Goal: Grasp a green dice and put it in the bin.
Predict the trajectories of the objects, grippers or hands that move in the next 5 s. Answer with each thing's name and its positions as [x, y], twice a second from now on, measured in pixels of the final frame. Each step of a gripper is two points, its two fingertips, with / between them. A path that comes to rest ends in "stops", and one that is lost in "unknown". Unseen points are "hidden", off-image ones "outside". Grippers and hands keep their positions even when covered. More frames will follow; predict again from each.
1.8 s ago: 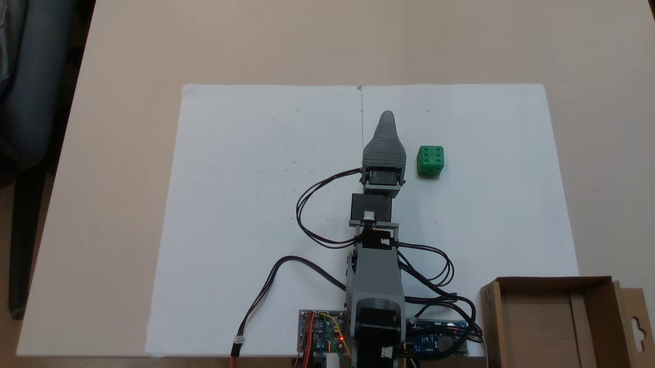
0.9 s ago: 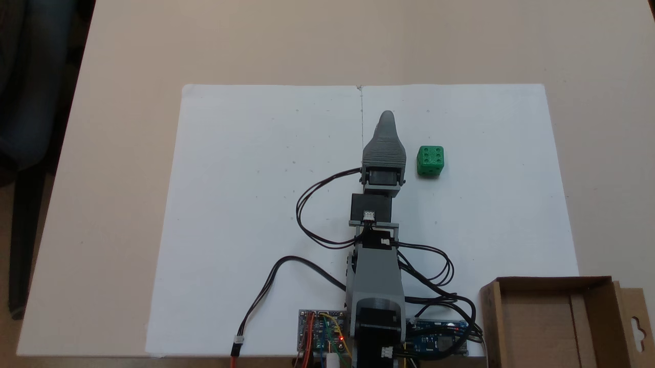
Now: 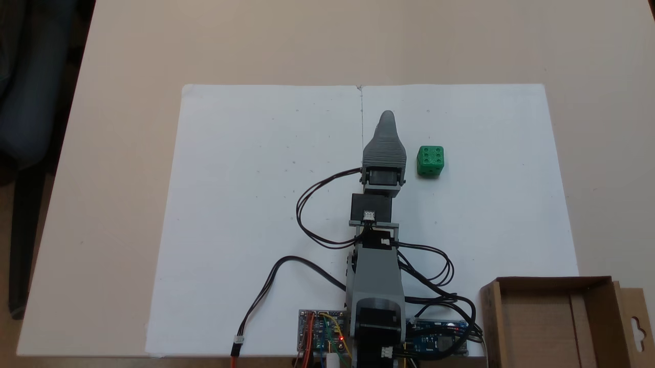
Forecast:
gripper: [387, 120]/[383, 122] [390, 71]/[384, 88] [391, 41]/[385, 76] [380, 108]/[376, 147] [383, 93]/[384, 132] [382, 98]/[381, 138] [418, 86]/[409, 127] [443, 98]/[435, 137] [458, 81]/[453, 121] [456, 91]/[452, 129] [450, 90]/[448, 126]

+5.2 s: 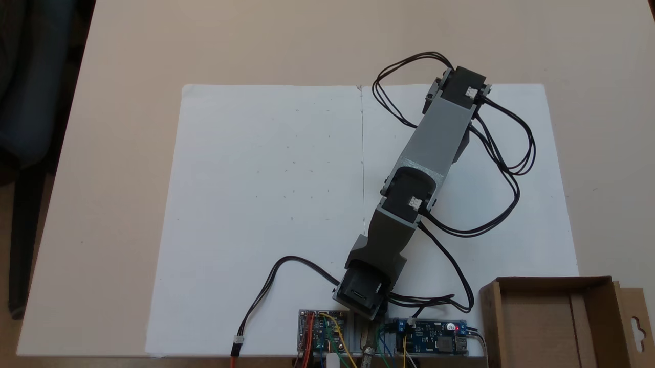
gripper: [446, 90]/[445, 125] [447, 96]/[445, 131] [443, 105]/[441, 139] [442, 106]/[441, 140] [438, 114]/[437, 147] [441, 115]/[440, 142] [438, 129]/[438, 146] [441, 123]/[440, 140] [441, 84]/[435, 103] [557, 123]/[538, 138] [643, 301]/[616, 303]

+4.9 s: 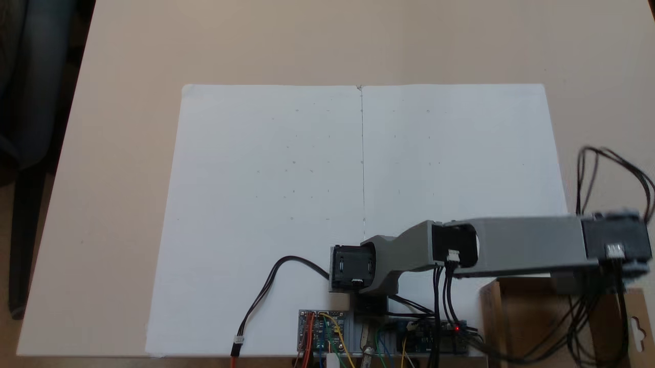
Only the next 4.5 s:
gripper: [639, 258]/[613, 262] [646, 330]/[616, 330] outside/[635, 266] [565, 41]/[535, 78] outside/[432, 41] [378, 26]/[375, 64] [373, 64]/[370, 94] [369, 116]/[368, 140] [372, 117]/[370, 132] [378, 124]/[375, 122]

